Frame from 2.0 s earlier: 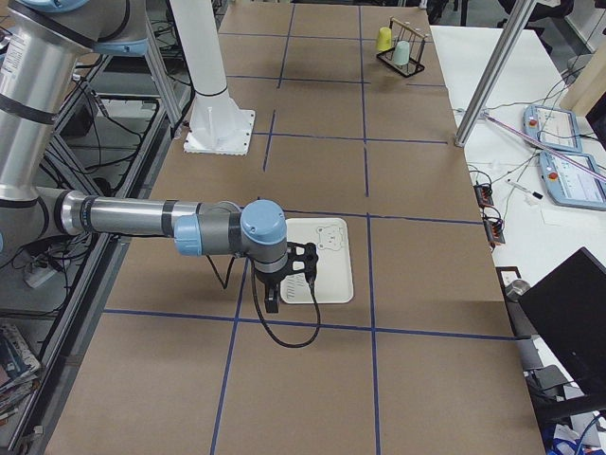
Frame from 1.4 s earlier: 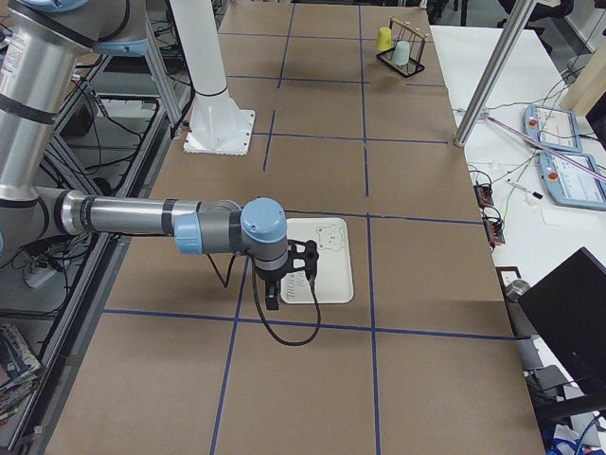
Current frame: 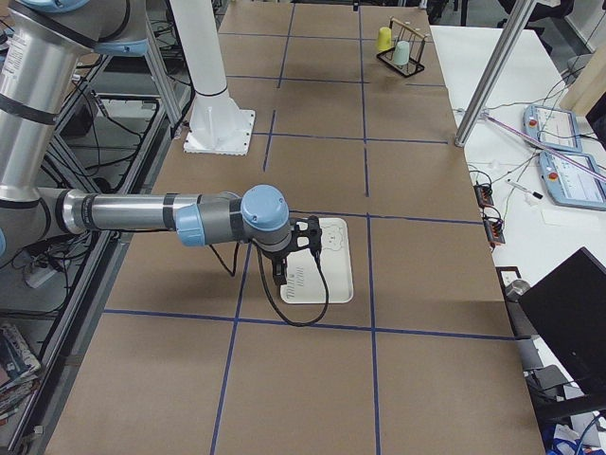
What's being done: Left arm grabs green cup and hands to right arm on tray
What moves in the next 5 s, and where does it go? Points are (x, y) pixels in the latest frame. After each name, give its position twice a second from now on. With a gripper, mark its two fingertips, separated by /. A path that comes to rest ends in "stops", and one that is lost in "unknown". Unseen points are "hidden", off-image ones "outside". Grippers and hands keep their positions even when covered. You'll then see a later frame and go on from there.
pale green cup: (401, 53) (401, 53) (401, 53) (401, 53) (401, 53) (401, 53) (401, 53) (401, 53) (401, 52) (401, 51) (395, 35)
robot's left gripper: (355, 10)/(353, 16) (372, 16)/(373, 24) (386, 29)/(390, 40) (403, 35)/(407, 48) (405, 39)/(410, 52) (403, 41)/(408, 54) (400, 44)/(404, 56) (397, 48)/(401, 60) (397, 49)/(401, 60) (397, 46)/(400, 54) (389, 27)/(392, 35)

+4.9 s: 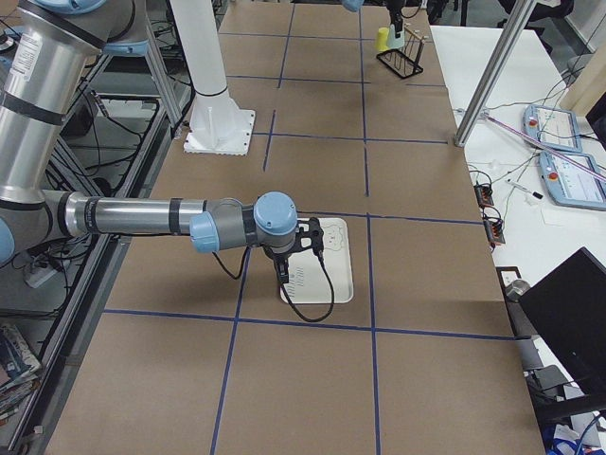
pale green cup: (396, 37) (388, 31) (367, 55) (349, 74) (341, 73) (315, 61) (305, 52) (304, 48) stops
robot's left gripper: (390, 30)/(393, 38) (383, 30)/(387, 37) (362, 59)/(369, 63) (342, 76)/(350, 72) (324, 71)/(333, 61) (301, 66)/(310, 55) (295, 61)/(304, 48) stops
robot's right gripper: (278, 244)/(282, 275) (292, 214)/(295, 242) (308, 166)/(308, 190) (305, 100)/(302, 125) (291, 65)/(289, 92) (298, 48)/(296, 76) (297, 39)/(295, 66) (294, 33)/(292, 60) (297, 28)/(295, 55) stops

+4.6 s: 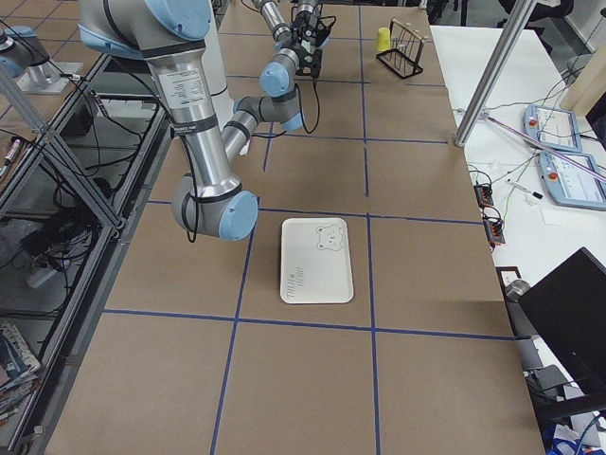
pale green cup: (304, 45) (304, 44) (303, 44) (303, 44) (303, 44) (304, 45) (311, 60) (328, 99) (339, 141) (347, 183) (346, 212)
robot's left gripper: (295, 57)/(304, 44) (295, 57)/(304, 44) (295, 57)/(304, 44) (295, 57)/(304, 44) (293, 58)/(306, 40) (295, 57)/(309, 38) (300, 59)/(313, 40) (304, 63)/(317, 45) (316, 73)/(327, 56) (333, 78)/(341, 65) (349, 78)/(354, 72)
robot's right gripper: (303, 28)/(300, 54) (298, 27)/(296, 54) (297, 29)/(295, 46) (297, 35)/(296, 40) (296, 38)/(296, 40) (297, 41)/(297, 42) (305, 57)/(305, 58) (324, 87)/(324, 88) (338, 137)/(338, 138) (348, 180)/(347, 181) (331, 219)/(331, 220)

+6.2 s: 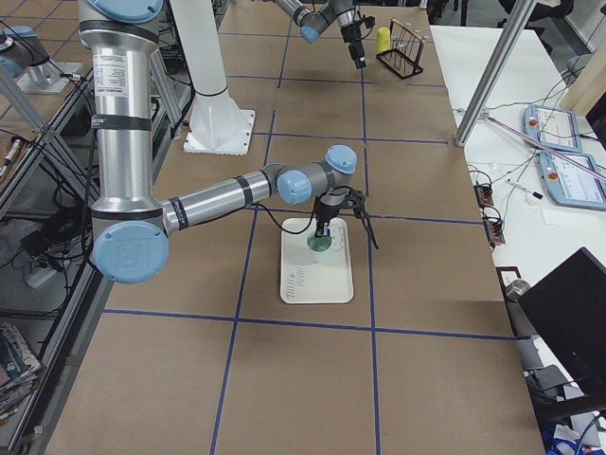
robot's left gripper: (358, 73)/(362, 72) (358, 72)/(362, 71) (360, 68)/(364, 67) (360, 50)/(360, 53) (363, 16)/(360, 20) outside outside outside outside outside outside/(325, 1)
robot's right gripper: (317, 236)/(317, 237) (315, 233)/(316, 241) (324, 213)/(326, 232) (329, 209)/(331, 235) (316, 236)/(320, 264) (313, 251)/(318, 281) (306, 258)/(309, 289) (301, 262)/(303, 294) (300, 262)/(301, 294) (298, 264)/(300, 296) (294, 266)/(295, 298)

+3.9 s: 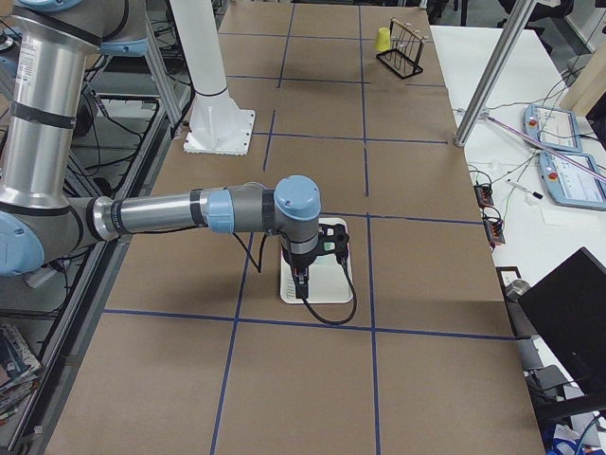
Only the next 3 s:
robot's left gripper: outside outside stops
robot's right gripper: (300, 262)/(302, 294) (298, 264)/(300, 296) (295, 266)/(296, 298) (291, 268)/(291, 300) (288, 267)/(289, 299) (281, 266)/(284, 297) (279, 267)/(283, 298)

